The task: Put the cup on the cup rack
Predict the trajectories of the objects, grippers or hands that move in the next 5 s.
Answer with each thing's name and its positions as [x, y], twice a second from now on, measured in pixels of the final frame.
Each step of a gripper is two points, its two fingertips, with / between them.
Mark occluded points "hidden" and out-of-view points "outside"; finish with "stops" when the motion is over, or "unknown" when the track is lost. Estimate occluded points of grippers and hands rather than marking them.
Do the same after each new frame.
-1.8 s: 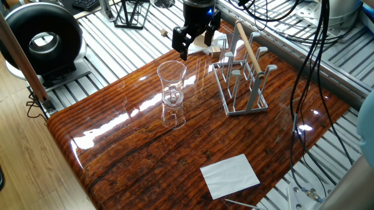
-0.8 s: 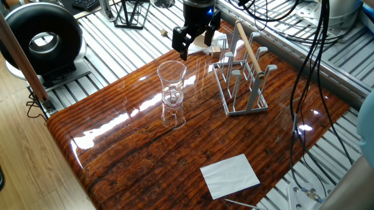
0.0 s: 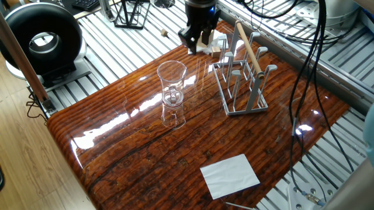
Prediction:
gripper: [198, 49]/[199, 48] [200, 44]/[201, 44] [201, 44]/[201, 44] [201, 43]/[201, 43] [201, 43]/[201, 43] [201, 43]/[201, 43] [201, 43]/[201, 43] [200, 45]/[200, 45] [198, 51]/[198, 51] [190, 56]/[191, 55] [179, 61]/[180, 61]

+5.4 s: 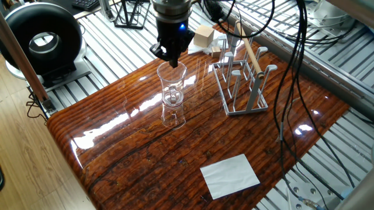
gripper: [173, 65]/[174, 65] [168, 70]/[169, 70] [166, 71]/[166, 71] [167, 69]/[167, 69] [168, 70]/[168, 70] [165, 71]/[166, 71] [165, 70]/[166, 69] [164, 75]/[164, 74] [164, 77]/[165, 77] [163, 84]/[163, 84] [156, 89]/[157, 89]

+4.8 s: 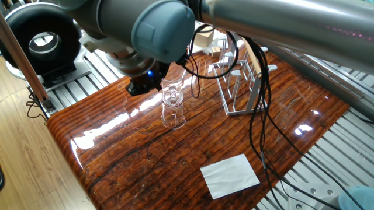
gripper: [159, 88]/[159, 88] [154, 91]/[155, 90] [152, 92]/[153, 92] [153, 91]/[154, 91] [148, 94]/[149, 94] [143, 98]/[144, 98] [143, 103]/[143, 103] [142, 107]/[143, 106] [147, 99]/[147, 99] [150, 95]/[150, 95] [149, 99]/[149, 98]

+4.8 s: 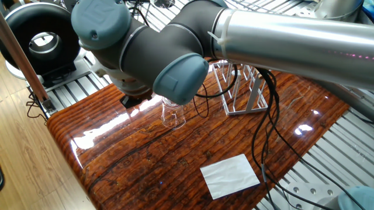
gripper: [149, 98]/[149, 98] [148, 100]/[149, 100] [147, 102]/[147, 102] [139, 109]/[140, 108] [142, 109]/[142, 109] [148, 103]/[148, 103] [146, 94]/[147, 94] [145, 87]/[145, 87] [146, 86]/[146, 85] [147, 89]/[147, 88] [149, 92]/[149, 92]

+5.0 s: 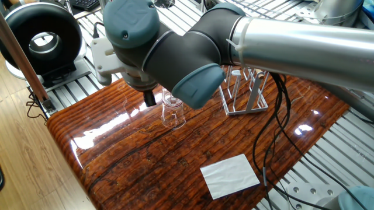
gripper: [148, 92]/[148, 91] [151, 91]/[151, 91] [152, 92]/[152, 92] [156, 98]/[156, 98] [161, 100]/[160, 99] [161, 102]/[160, 102] [160, 104]/[159, 104] [160, 105]/[160, 105] [164, 109]/[157, 105] [166, 111]/[154, 104] [166, 111]/[153, 104]

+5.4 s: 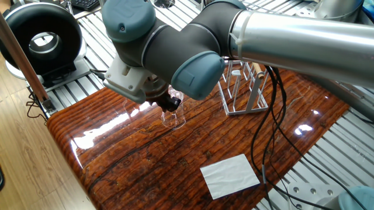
gripper: [166, 110]/[153, 103] [167, 108]/[155, 102] [167, 108]/[155, 102] [168, 105]/[157, 100] [173, 105]/[161, 99] [176, 102]/[164, 96] [175, 98]/[163, 93] [175, 97]/[163, 92] [175, 97]/[164, 93] stops

